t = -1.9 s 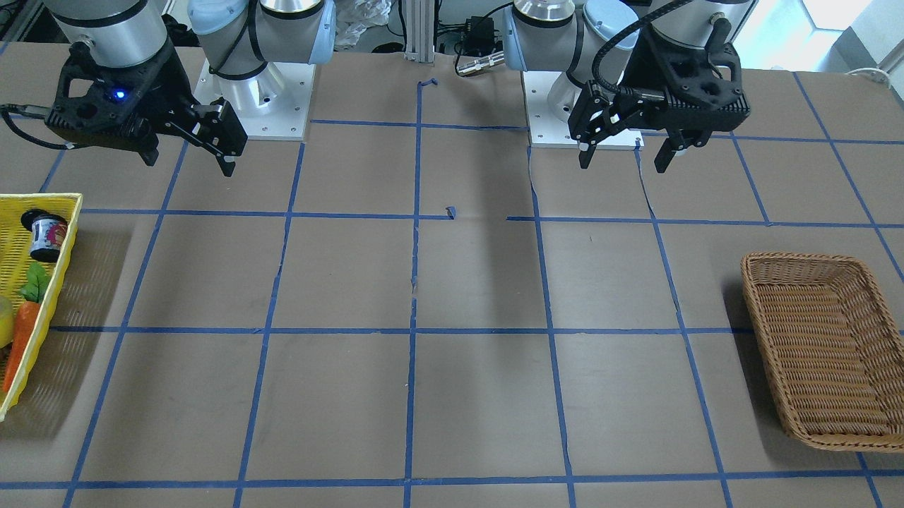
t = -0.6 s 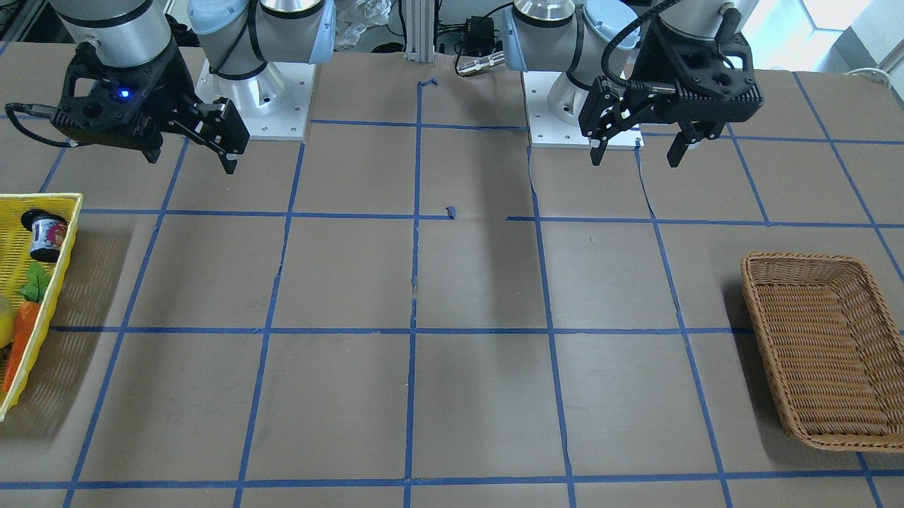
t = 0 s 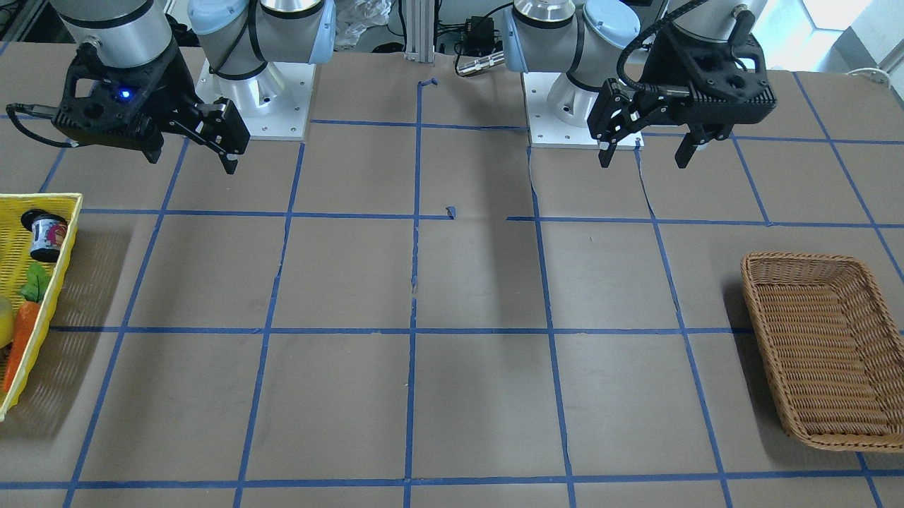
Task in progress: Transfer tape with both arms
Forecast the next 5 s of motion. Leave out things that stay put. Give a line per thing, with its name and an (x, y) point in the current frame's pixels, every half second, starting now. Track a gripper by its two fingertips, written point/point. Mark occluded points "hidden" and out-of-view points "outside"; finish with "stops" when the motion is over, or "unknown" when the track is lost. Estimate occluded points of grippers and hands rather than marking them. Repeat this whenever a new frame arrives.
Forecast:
robot's right gripper: (230, 169)/(160, 159) (225, 170)/(154, 159) (224, 170)/(153, 159) (221, 172)/(151, 160) (204, 176)/(131, 166) (98, 178)/(20, 181) outside outside outside outside outside

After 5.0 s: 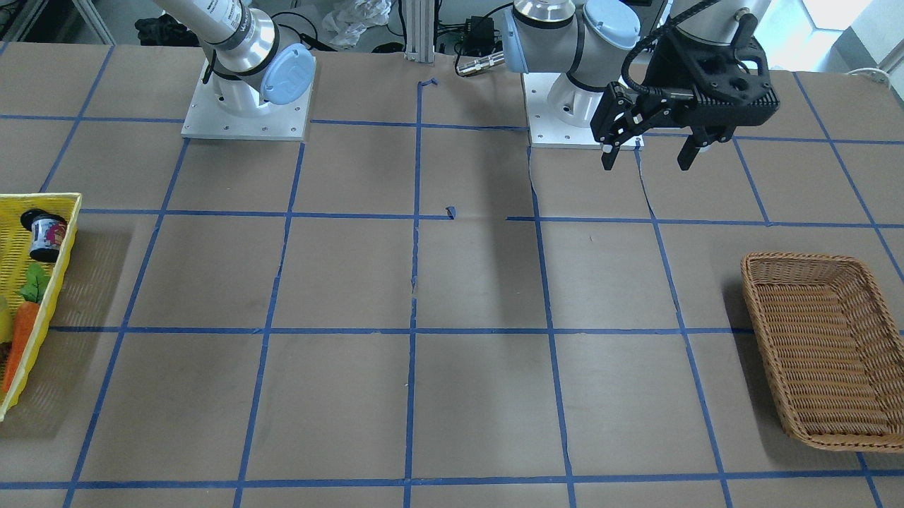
yellow tape roll: (1, 323) hidden hidden hidden hidden hidden hidden hidden (130, 315) (274, 328) (409, 340)
robot's right gripper: outside outside outside outside outside outside outside outside (106, 316)/(87, 317) (316, 330)/(302, 327) (393, 327)/(381, 321)

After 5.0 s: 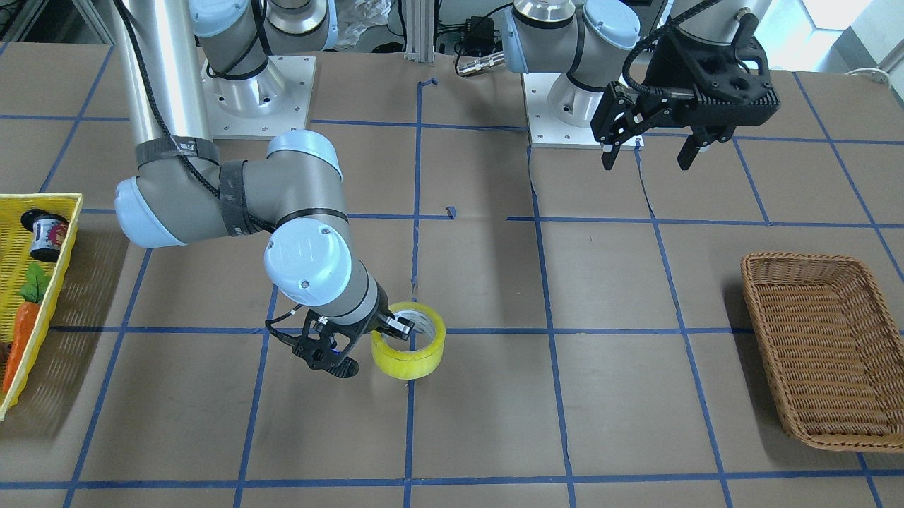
yellow tape roll: (408, 340) (414, 336) (420, 333) (420, 333) (420, 333) (420, 333) (420, 333) (420, 333) (420, 333) (448, 347) (548, 347)
robot's left gripper: (676, 165)/(607, 166) (676, 165)/(607, 166) (676, 165)/(607, 166) (675, 167)/(606, 168) (651, 208)/(587, 210) (534, 279)/(477, 283) (474, 307)/(421, 309) (463, 320)/(411, 319) (458, 327)/(418, 326) (477, 345)/(465, 345) (576, 349)/(563, 349)
robot's right gripper: (390, 328)/(378, 322) (409, 317)/(398, 311) (412, 317)/(393, 306) (395, 331)/(353, 309) (261, 284)/(200, 269) (215, 196)/(142, 184) (224, 188)/(153, 179) (220, 182)/(148, 171) stops

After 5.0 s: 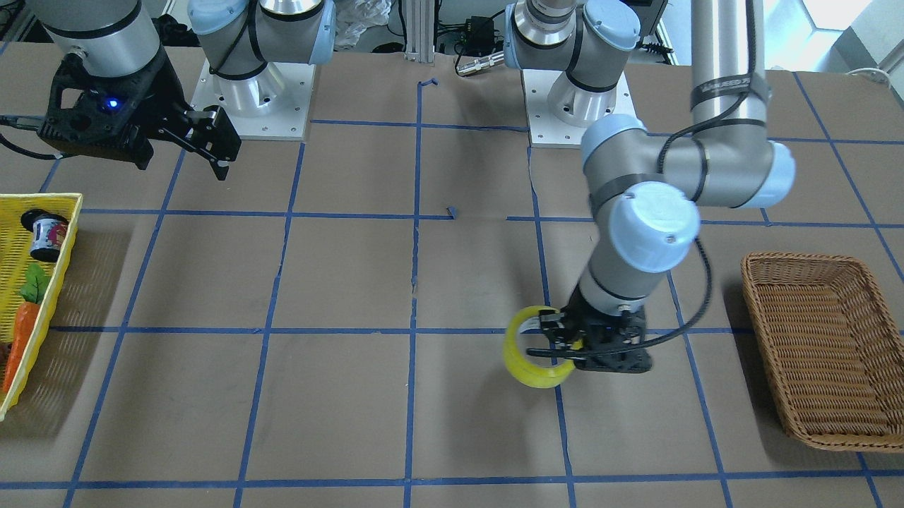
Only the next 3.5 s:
yellow tape roll: (540, 347) (657, 347) (775, 347) (828, 348) (822, 350) stops
robot's left gripper: (565, 349)/(553, 348) (734, 349)/(721, 346) (861, 352)/(848, 348) (859, 360)/(847, 355) (869, 359)/(827, 344) (807, 334)/(760, 318) (678, 275)/(631, 270) (649, 198)/(581, 197)

